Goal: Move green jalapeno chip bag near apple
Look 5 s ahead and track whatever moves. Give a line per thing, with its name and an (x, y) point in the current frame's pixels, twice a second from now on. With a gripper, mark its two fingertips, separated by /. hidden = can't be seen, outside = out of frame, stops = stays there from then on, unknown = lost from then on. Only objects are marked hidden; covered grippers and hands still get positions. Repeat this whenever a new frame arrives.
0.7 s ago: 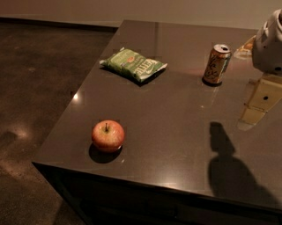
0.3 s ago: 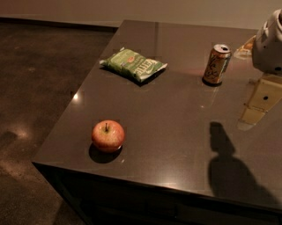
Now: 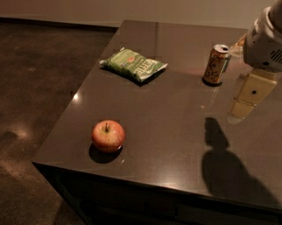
green jalapeno chip bag: (133, 65) (133, 65) (133, 65) (133, 65) (133, 65) (133, 65) (133, 65) (132, 65) (135, 70) (142, 79) (149, 90)
robot gripper: (233, 120)/(231, 52) (210, 106)/(217, 51) (188, 97)/(200, 51) (166, 91)/(181, 52) (144, 85)/(162, 52) (133, 83)/(150, 55) (132, 80)/(147, 59) (136, 75)/(145, 63) (144, 73)/(149, 67) (154, 78)/(157, 72) (162, 89)/(165, 82)

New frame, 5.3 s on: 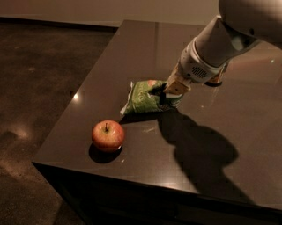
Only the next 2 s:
green jalapeno chip bag: (152, 97) (153, 105) (153, 110) (153, 111) (153, 114)
robot gripper: (167, 96)/(169, 89) (169, 103)/(170, 97) (168, 111)/(170, 104) (166, 113)/(169, 102) (163, 118)/(167, 97)

